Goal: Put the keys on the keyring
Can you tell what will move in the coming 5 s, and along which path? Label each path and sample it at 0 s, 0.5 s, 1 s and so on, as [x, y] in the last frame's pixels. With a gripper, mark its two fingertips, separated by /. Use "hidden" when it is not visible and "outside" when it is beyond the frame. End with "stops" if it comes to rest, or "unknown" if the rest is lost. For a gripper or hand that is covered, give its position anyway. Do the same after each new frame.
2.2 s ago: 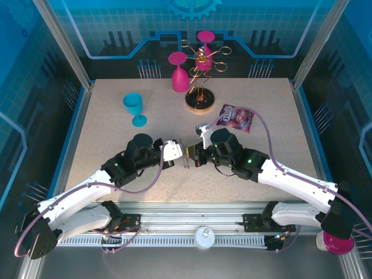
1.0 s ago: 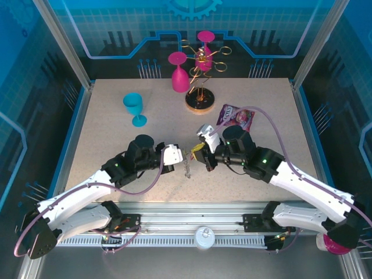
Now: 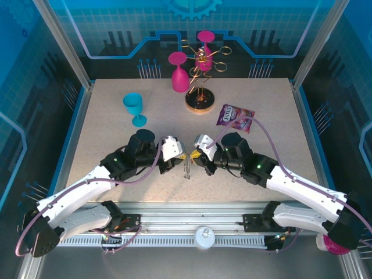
robot's left gripper: [185, 156]/[185, 156] [186, 156]/[186, 156] [185, 157]/[185, 157] [185, 157]/[185, 157] [185, 157]/[185, 157] [185, 157]/[185, 157] [185, 157]/[185, 158] [185, 155]/[185, 156] [184, 152]/[184, 152] [185, 149]/[185, 149] [184, 147]/[184, 147]
robot's right gripper: [192, 156]/[192, 155] [191, 155]/[191, 155] [191, 154]/[191, 154] [195, 154]/[195, 153] [191, 158]/[191, 157] [190, 157]/[190, 156] [189, 156]/[189, 155] [190, 153]/[190, 153] [189, 151]/[189, 151] stops

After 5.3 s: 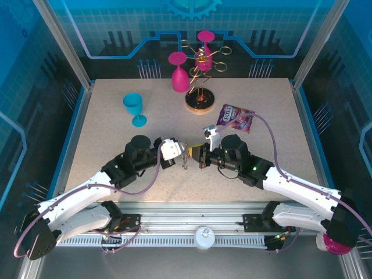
metal keyring plate with rings: [184, 155] [185, 156] [186, 156] [187, 158] [189, 163] [189, 166] [188, 167] [188, 167] [181, 160] [175, 154] [172, 149]
key with red tag: [188, 154] [193, 157] [198, 160] [202, 162] hidden hidden hidden hidden hidden [202, 162] [202, 162]
robot's left gripper: [184, 146]/[184, 146] [183, 146]/[183, 146] [183, 147]/[183, 147] [186, 151]/[186, 151] [187, 154]/[187, 154] [187, 155]/[187, 156] [187, 155]/[187, 157] [188, 160]/[188, 160] [187, 155]/[187, 155] [173, 144]/[173, 144] [167, 142]/[167, 142]
robot's right gripper: [190, 148]/[191, 148] [207, 155]/[207, 154] [207, 162]/[210, 161] [203, 151]/[207, 145] [193, 159]/[194, 152] [190, 156]/[191, 154] [189, 156]/[189, 155] [190, 159]/[190, 158] [202, 153]/[206, 144] [212, 156]/[217, 154] [195, 160]/[203, 158]

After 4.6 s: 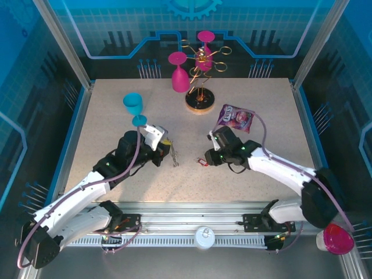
metal keyring plate with rings: [173, 153] [172, 150] [171, 150] [171, 152] [171, 152] [171, 152] [174, 153] [181, 158] [188, 162] [192, 164] [191, 162]
key with red tag: [202, 162] [202, 162] [202, 162] [202, 162] [202, 162] [197, 158] [194, 157] stops
robot's left gripper: [171, 144]/[171, 144] [167, 142]/[167, 142] [167, 142]/[167, 142] [167, 143]/[167, 143] [167, 143]/[167, 143] [167, 143]/[167, 143] [172, 145]/[172, 145] [188, 150]/[188, 150] [190, 155]/[190, 155] stops
robot's right gripper: [208, 157]/[214, 155] [194, 158]/[203, 157] [196, 159]/[203, 159] [196, 159]/[201, 159] [198, 160]/[200, 160] [199, 159]/[199, 159] [205, 153]/[205, 152] [206, 154]/[206, 153] [199, 154]/[199, 154] [194, 153]/[194, 153] [194, 150]/[194, 150]

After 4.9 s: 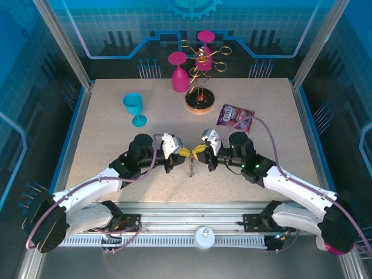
metal keyring plate with rings: [192, 163] [189, 158] [189, 158] [191, 147] [191, 143] [192, 144] [194, 147] [196, 149] [192, 153] [185, 159] [179, 161]
key with red tag: [193, 158] [192, 152] [192, 152] hidden [216, 170] [218, 170] [221, 170] [224, 170] hidden hidden hidden
robot's left gripper: [190, 154]/[190, 154] [188, 151]/[188, 151] [189, 149]/[189, 149] [181, 141]/[185, 146] [178, 148]/[190, 151] [191, 155]/[201, 158] [194, 154]/[200, 156] [195, 155]/[196, 155] [191, 137]/[191, 137] [178, 137]/[178, 137] [179, 148]/[179, 148]
robot's right gripper: [194, 151]/[194, 151] [194, 145]/[194, 145] [192, 144]/[193, 144] [201, 146]/[201, 146] [221, 165]/[221, 165] [225, 166]/[226, 166] [225, 165]/[226, 165] [225, 165]/[225, 165] [221, 168]/[221, 168] [210, 157]/[215, 154] [187, 158]/[189, 153]

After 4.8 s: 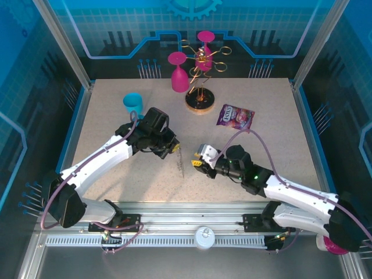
metal keyring plate with rings: [180, 162] [178, 159] [177, 157] [180, 157] [182, 157] [184, 161] [188, 169] [194, 166] stops
robot's left gripper: [177, 146]/[177, 146] [180, 149]/[180, 149] [180, 150]/[180, 150] [167, 146]/[177, 135] [169, 140]/[176, 150] [182, 150]/[183, 160] [186, 157]/[186, 160] [189, 159]/[189, 159] [192, 156]/[192, 156] stops
robot's right gripper: [193, 161]/[195, 155] [184, 155]/[186, 150] [183, 153]/[184, 152] [187, 150]/[187, 150] [193, 151]/[193, 150] [193, 156]/[193, 155] [190, 159]/[190, 158] [199, 161]/[200, 155] [196, 159]/[196, 154] [194, 158]/[195, 154] [196, 157]/[197, 152]

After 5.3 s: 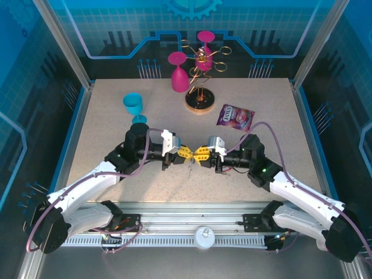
robot's left gripper: [193, 156]/[193, 156] [192, 155]/[192, 157] [190, 157]/[190, 162] [189, 161]/[189, 161] [190, 161]/[190, 161] [190, 161]/[190, 162] [191, 158]/[190, 165] [188, 158]/[188, 166] [190, 159]/[190, 163] [190, 160]/[190, 160] [191, 160]/[191, 160]
robot's right gripper: [195, 157]/[195, 154] [194, 157]/[194, 156] [192, 158]/[192, 158] [192, 162]/[193, 157] [192, 162]/[193, 158] [191, 161]/[191, 157] [191, 158]/[191, 158] [192, 157]/[192, 157] [192, 160]/[192, 159] [194, 163]/[196, 155] [197, 165]/[198, 158]

